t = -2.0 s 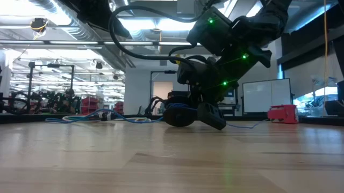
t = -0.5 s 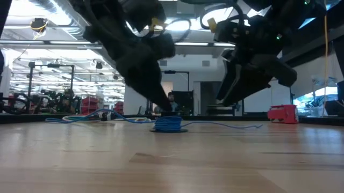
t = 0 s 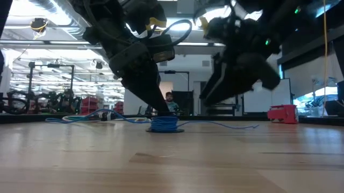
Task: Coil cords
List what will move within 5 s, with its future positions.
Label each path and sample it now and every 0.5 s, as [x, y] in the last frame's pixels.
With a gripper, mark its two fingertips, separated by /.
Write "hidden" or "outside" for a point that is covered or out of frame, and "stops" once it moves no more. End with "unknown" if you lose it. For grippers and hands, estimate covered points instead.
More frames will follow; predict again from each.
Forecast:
black wire spool: [165, 122] [163, 122] [158, 122] [150, 121] [144, 121] [142, 121] [142, 121] [144, 121] [148, 121] [150, 120] [145, 121]
thin blue wire: [182, 124] [181, 124] [181, 124] [184, 123] [190, 125] [196, 129] [196, 129] [199, 128] [207, 126] [213, 123] [213, 125]
robot's left gripper: [169, 113]/[169, 113] [169, 113]/[169, 113] [158, 119]/[158, 119] [146, 126]/[146, 126] [141, 128]/[141, 128] [142, 128]/[142, 128] stops
robot's right gripper: [203, 102]/[200, 97] [192, 125]/[189, 121] [225, 124]/[224, 123] [301, 133]/[300, 132] outside [216, 90]/[215, 88] [164, 123]/[168, 120] [163, 129]/[164, 128] [209, 122]/[209, 122] [305, 123]/[305, 123] outside

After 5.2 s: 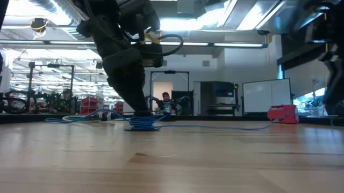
black wire spool: [142, 121] [142, 121] [142, 121] [142, 121] [142, 121] [152, 118] [162, 115] [181, 112] [202, 111] [208, 111] [201, 108]
thin blue wire: [212, 127] [216, 127] [217, 127] [217, 127] [217, 127] [223, 124] [229, 122] [238, 123] [248, 127] [251, 126] [248, 125]
robot's left gripper: [141, 128]/[141, 128] [141, 128]/[141, 128] [141, 128]/[141, 128] [142, 127]/[142, 127] [143, 127]/[143, 127] [144, 126]/[144, 126] [152, 122]/[152, 122] [146, 117]/[146, 117] [144, 109]/[144, 109] [167, 96]/[167, 96] [193, 99]/[193, 99]
robot's right gripper: [328, 103]/[326, 102] [223, 74]/[220, 76] [204, 105]/[200, 104] [203, 84]/[199, 81] [169, 133]/[170, 128] [190, 126]/[190, 125] [235, 114]/[234, 113] [260, 128]/[260, 128] [264, 118]/[263, 118] [235, 89]/[234, 85] [218, 111]/[220, 108]

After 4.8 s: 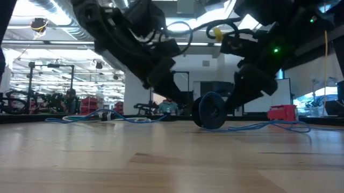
black wire spool: [209, 111] [189, 103] [188, 121] [188, 121] [188, 121] [188, 121] [187, 121] [186, 121] [185, 121] [183, 121] [174, 120]
thin blue wire: [252, 126] [242, 123] [238, 126] [238, 126] [238, 126] [238, 126] [238, 126] [237, 126] [237, 127] [238, 127] [241, 127]
robot's left gripper: [184, 99]/[184, 99] [199, 90]/[199, 90] [184, 85]/[184, 85] [187, 93]/[188, 92] [194, 96]/[194, 98] [191, 99]/[191, 99] [188, 116]/[188, 116] [187, 115]/[187, 115] [187, 115]/[187, 115] [185, 115]/[185, 115] [175, 117]/[175, 117]
robot's right gripper: [225, 109]/[226, 105] [198, 118]/[200, 115] [226, 109]/[226, 105] [262, 117]/[259, 111] [272, 107]/[271, 104] [264, 101]/[264, 97] [262, 100]/[262, 97] [220, 109]/[219, 107] [205, 130]/[205, 125] [216, 133]/[216, 132] [271, 138]/[271, 137]

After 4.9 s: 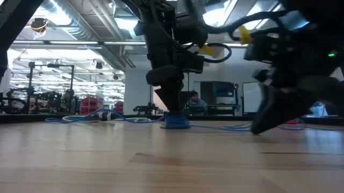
black wire spool: [175, 120] [169, 120] [163, 120] [146, 120] [149, 114] [151, 113] [153, 114] [155, 118] [156, 120] [154, 120] [151, 120]
thin blue wire: [240, 127] [246, 127] [247, 125] [239, 120] [239, 120] [240, 120] [241, 123] [245, 127] [249, 128] stops
robot's left gripper: [176, 117]/[176, 117] [168, 118]/[168, 118] [162, 119]/[162, 119] [147, 120]/[147, 120] [145, 117]/[145, 117] [152, 111]/[152, 111] stops
robot's right gripper: [258, 136]/[258, 135] [313, 133]/[313, 133] outside outside [307, 60]/[298, 56] [215, 102]/[215, 101] [197, 130]/[197, 127] [213, 137]/[213, 136] [266, 136]/[266, 135] [338, 133]/[338, 133] [339, 101]/[337, 100]

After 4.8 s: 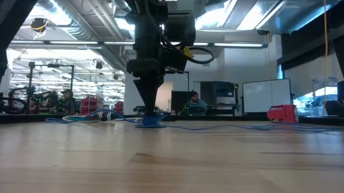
robot's right gripper: outside [267, 86]/[263, 83] [192, 99]/[192, 98] [175, 128]/[177, 124] [204, 132]/[204, 132] [274, 136]/[274, 136] [343, 126]/[343, 126] [312, 91]/[307, 91] [326, 116]/[316, 112] [275, 86]/[269, 83] [286, 50]/[280, 54]

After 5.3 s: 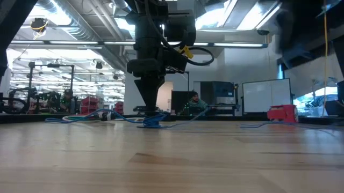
thin blue wire: [250, 119] [250, 122] [252, 124] [254, 125] [257, 126] [258, 127] [258, 127] [266, 127] [276, 125] [272, 113] [271, 112]
robot's right gripper: [278, 49]/[274, 52] [274, 54]/[270, 54] [226, 29]/[234, 32] [237, 65]/[237, 63] [212, 108]/[211, 103] [201, 129]/[198, 126] [209, 135]/[209, 135] [269, 135]/[268, 135] outside [307, 90]/[296, 88] outside/[331, 93]

